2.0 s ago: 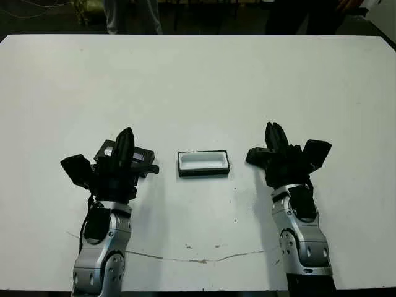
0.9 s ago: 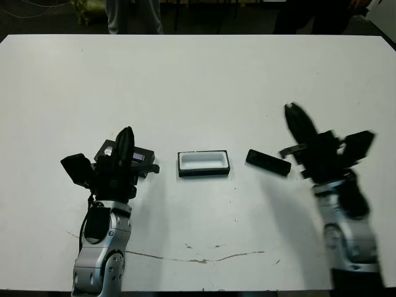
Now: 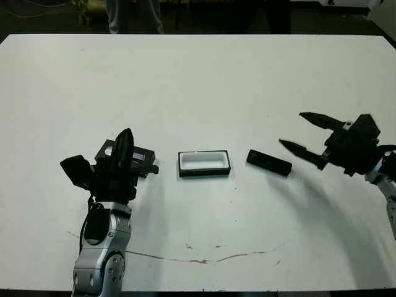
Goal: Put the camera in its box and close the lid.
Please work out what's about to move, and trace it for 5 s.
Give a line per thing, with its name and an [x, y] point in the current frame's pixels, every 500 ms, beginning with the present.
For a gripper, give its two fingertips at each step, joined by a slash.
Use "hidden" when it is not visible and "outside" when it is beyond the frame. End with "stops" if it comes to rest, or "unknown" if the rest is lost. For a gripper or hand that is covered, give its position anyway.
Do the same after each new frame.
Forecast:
small black camera: [269, 163] [269, 163] [264, 159] [259, 155] [252, 153] stops
right gripper: [299, 114]/[279, 140] [292, 128]/[270, 163] [285, 138]/[269, 163] [278, 146]/[270, 158] [270, 152]/[268, 155] [274, 151]/[272, 156] [283, 128]/[281, 136] [271, 118]/[274, 141] [252, 118]/[261, 156] [256, 128]/[262, 154] [259, 138]/[264, 154]

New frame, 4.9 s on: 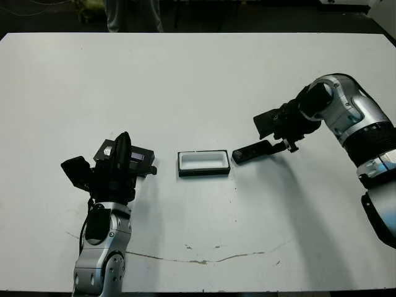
small black camera: [252, 153] [251, 152] [249, 151] [250, 153] [253, 151] [254, 144] [246, 124] [218, 134] [215, 135] [213, 136] [209, 143]
right gripper: [260, 139]/[264, 153] [255, 136]/[263, 154] [254, 140]/[259, 151] [255, 141]/[260, 153] [259, 142]/[264, 155] [261, 136]/[264, 150] [256, 119]/[254, 134] [230, 127]/[228, 144] [227, 128]/[226, 144] [223, 129]/[224, 144] [220, 135]/[221, 150]

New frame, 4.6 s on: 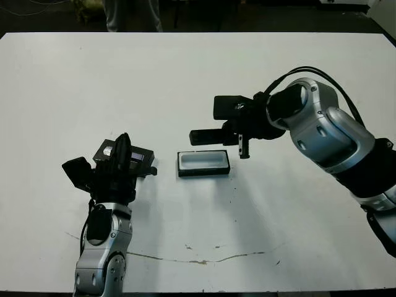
small black camera: [212, 137] [208, 144] [204, 152] [204, 157] [202, 158] [201, 159] [202, 160] stops
right gripper: [223, 129]/[223, 144] [219, 136]/[220, 151] [216, 144]/[217, 159] [215, 148]/[216, 164] [213, 150]/[213, 165] [211, 151]/[212, 166] [209, 148]/[213, 167] [203, 132]/[219, 169] [206, 120]/[222, 161] [224, 85]/[221, 127] [235, 83]/[218, 111]

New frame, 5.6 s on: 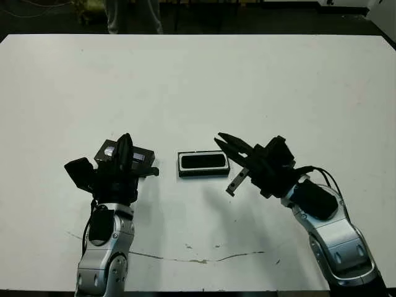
left gripper: [126, 134]/[129, 134] [127, 134]/[129, 134] [127, 134]/[129, 134] [127, 134]/[129, 134] [126, 134]/[129, 134] [126, 134]/[129, 135] [126, 134]/[128, 135] [124, 134]/[127, 135] [125, 135]/[127, 135] [112, 126]/[116, 127] [96, 106]/[101, 107]
right gripper: [218, 134]/[214, 139] [217, 133]/[213, 137] [215, 138]/[211, 142] [213, 151]/[210, 156] [217, 151]/[214, 156] [228, 143]/[225, 148] [277, 114]/[270, 117] [296, 144]/[290, 144] [300, 145]/[294, 145] [296, 146]/[290, 146] [293, 147]/[287, 148]

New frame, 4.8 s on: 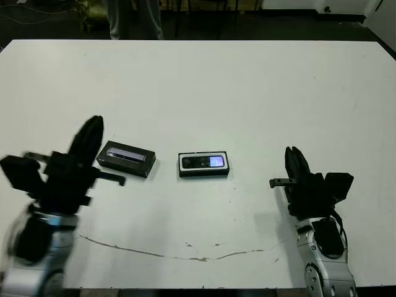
black box lid: [124, 158] [124, 158] [124, 158] [124, 158] [124, 158] [124, 158] [124, 158] [124, 158] [124, 158] [125, 158] [131, 153]
left gripper: [96, 116]/[101, 116] [96, 90]/[100, 94] [111, 110]/[107, 128] [126, 129]/[114, 161] [122, 129]/[110, 164] [119, 130]/[106, 166] [117, 131]/[104, 169] [117, 135]/[103, 172] [117, 138]/[103, 175] [117, 139]/[107, 172] [117, 141]/[112, 167]
right gripper: [294, 147]/[288, 147] [291, 148]/[285, 148] [291, 149]/[285, 150] [291, 151]/[285, 151] [290, 154]/[284, 154] [288, 156]/[282, 157] [286, 158]/[281, 158] stops

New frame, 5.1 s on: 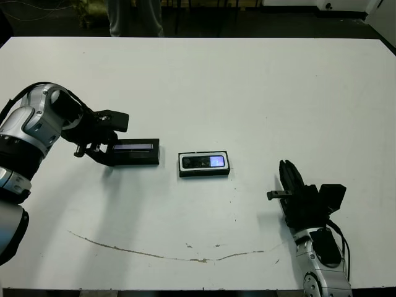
black box lid: [132, 152] [143, 148] [156, 111] [165, 128] [182, 138] [196, 147] [198, 152] [202, 154] stops
left gripper: [117, 142]/[113, 166] [125, 141]/[123, 166] [135, 111]/[143, 139] [145, 124]/[147, 149] [161, 133]/[161, 157] [174, 142]/[173, 165] [176, 148]/[175, 170] [180, 149]/[179, 171] [182, 149]/[180, 172] stops

